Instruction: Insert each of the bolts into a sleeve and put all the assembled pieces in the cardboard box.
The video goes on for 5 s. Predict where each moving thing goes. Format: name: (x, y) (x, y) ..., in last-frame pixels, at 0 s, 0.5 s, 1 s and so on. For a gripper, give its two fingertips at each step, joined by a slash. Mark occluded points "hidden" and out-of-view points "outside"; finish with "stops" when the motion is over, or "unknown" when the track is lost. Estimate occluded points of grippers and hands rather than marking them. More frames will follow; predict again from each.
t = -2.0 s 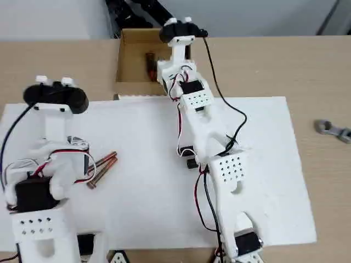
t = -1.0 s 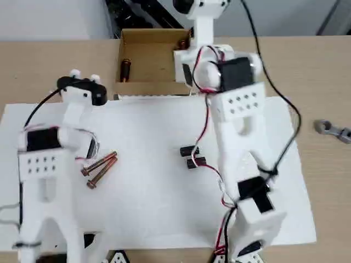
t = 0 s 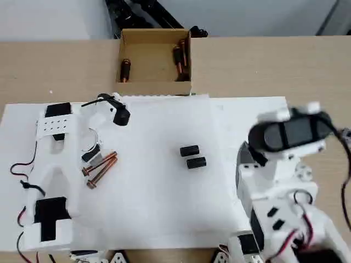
copper bolt: (99, 163) (99, 163) (99, 163) (98, 162) (91, 155) (84, 141) (72, 138) (81, 136) (89, 135) (98, 134) (98, 139)
left gripper: (83, 156)/(98, 164) (88, 159)/(97, 171) (89, 162)/(97, 171) (89, 162)/(94, 168) (83, 156)/(89, 162) (75, 145)/(82, 152) (64, 141)/(71, 147) (72, 138)/(77, 145) (80, 136)/(84, 142) (89, 133)/(90, 140) (81, 126)/(87, 131)
right gripper: (245, 142)/(251, 143) (244, 155)/(250, 155) (244, 155)/(250, 155) (244, 155)/(250, 155) (244, 155)/(250, 155) (244, 155)/(250, 156) (244, 155)/(250, 156) (246, 155)/(252, 155) (249, 154)/(255, 155) stops

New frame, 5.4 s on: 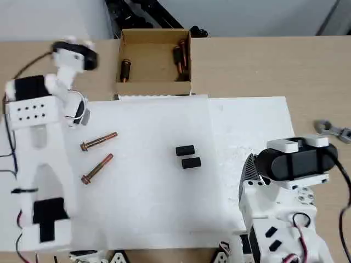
copper bolt: (99, 142) (99, 142) (99, 142) (99, 142) (99, 142) (99, 142) (100, 143) (98, 151) (96, 150) (91, 133) (83, 107)
left gripper: (75, 120)/(85, 124) (70, 140)/(87, 127) (75, 148)/(91, 130) (79, 146)/(91, 125) (86, 149)/(97, 129) (95, 152)/(104, 135) (92, 155)/(101, 139) (87, 153)/(92, 145) (86, 152)/(91, 144) (81, 132)/(88, 126) (75, 100)/(83, 97)
right gripper: (251, 153)/(257, 155) (251, 153)/(257, 155) (251, 153)/(257, 155) (249, 155)/(255, 155) (248, 154)/(254, 154) (246, 152)/(253, 153) (246, 152)/(253, 153) (246, 152)/(253, 153) (246, 152)/(253, 153) (240, 153)/(246, 153) (229, 153)/(234, 155)

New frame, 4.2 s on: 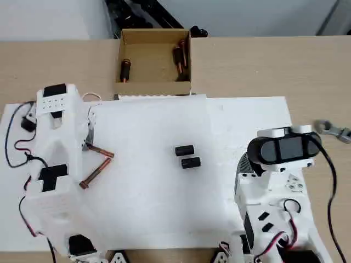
copper bolt: (96, 149) (88, 123) (81, 99) (73, 124) (68, 131) (68, 137) (68, 142) (66, 147) (62, 152) stops
left gripper: (85, 151)/(90, 144) (79, 119)/(86, 114) (75, 92)/(83, 90) (67, 115)/(76, 114) (63, 126)/(73, 126) (62, 137)/(73, 137) (63, 142)/(74, 142) (59, 147)/(71, 147) (54, 152)/(67, 151) stops
right gripper: (246, 152)/(253, 153) (236, 153)/(241, 154) (226, 152)/(231, 153) (219, 140)/(224, 141) (199, 136)/(204, 134) (185, 145)/(188, 137) (184, 149)/(184, 138) (183, 149)/(181, 136) (179, 153)/(176, 137) (178, 156)/(174, 138) (184, 158)/(180, 139)

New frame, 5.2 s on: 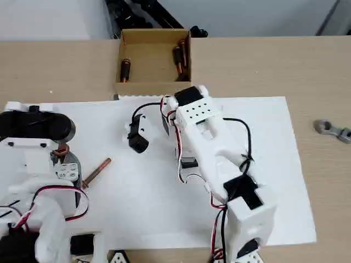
copper bolt: (64, 153) (64, 153) (64, 153) (64, 153) (64, 153) (64, 153) (64, 153) (63, 152) (67, 137) (73, 115) (79, 92)
black sleeve: (191, 163) (191, 163) (191, 163) (191, 163) (191, 165) (192, 169) (192, 170) (192, 170) hidden hidden hidden
left gripper: (56, 153)/(69, 152) (56, 153)/(69, 152) (56, 153)/(68, 152) (56, 153)/(69, 152) (56, 153)/(69, 152) (56, 153)/(69, 152) (56, 153)/(69, 152) (56, 152)/(68, 150) (59, 137)/(72, 135) (64, 114)/(77, 112) (69, 91)/(83, 89)
right gripper: (186, 160)/(183, 140) (187, 155)/(184, 139) (188, 156)/(185, 139) (187, 156)/(184, 139) (186, 159)/(184, 142) (185, 157)/(183, 144) (184, 154)/(183, 143) (182, 140)/(184, 129) (178, 130)/(183, 121) (173, 129)/(180, 121) (168, 129)/(177, 121)

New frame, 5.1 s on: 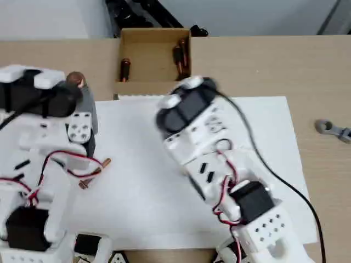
copper bolt: (80, 88) (83, 85) (87, 87) (101, 88) (106, 88) (111, 88) (121, 92) (123, 100) (126, 107) (127, 101) (125, 100)
black sleeve: hidden hidden (132, 128) (137, 122) (138, 123) (138, 123) (137, 127) stops
left gripper: (70, 86)/(84, 84) (73, 83)/(88, 81) (76, 84)/(91, 82) (88, 85)/(104, 86) (91, 83)/(108, 84) (96, 80)/(113, 82) (106, 83)/(122, 85) (109, 91)/(125, 93) (113, 98)/(128, 100) (114, 91)/(129, 92) (112, 90)/(128, 92)
right gripper: (167, 129)/(177, 121) (133, 137)/(143, 129) (124, 132)/(135, 124) (127, 123)/(143, 119) (127, 124)/(144, 120) (128, 125)/(144, 120) (126, 132)/(142, 124) (127, 135)/(142, 126) stops

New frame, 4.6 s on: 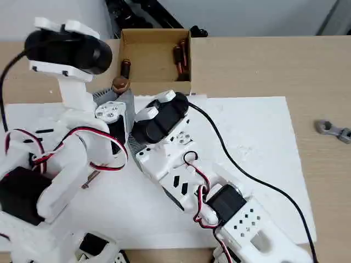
copper bolt: (127, 99) (125, 100) (123, 101) (123, 102) (126, 102) (131, 106) hidden hidden hidden hidden (159, 56)
black sleeve: (139, 129) (138, 130) (137, 130) (137, 130) (138, 130) hidden hidden hidden (150, 77) (154, 67) (158, 58)
left gripper: (114, 89)/(129, 90) (112, 91)/(127, 92) (110, 92)/(125, 93) (109, 93)/(125, 94) (113, 93)/(129, 94) (118, 96)/(133, 97) (120, 105)/(135, 108) (106, 107)/(119, 111) (86, 106)/(96, 107) (80, 115)/(88, 116) (74, 123)/(80, 124)
right gripper: (128, 135)/(143, 125) (127, 135)/(142, 126) (127, 134)/(142, 126) (126, 134)/(141, 126) (128, 135)/(143, 126) (131, 135)/(146, 126) (134, 133)/(149, 125) (137, 109)/(152, 102) (140, 77)/(155, 71) (146, 68)/(159, 64) (152, 60)/(163, 57)

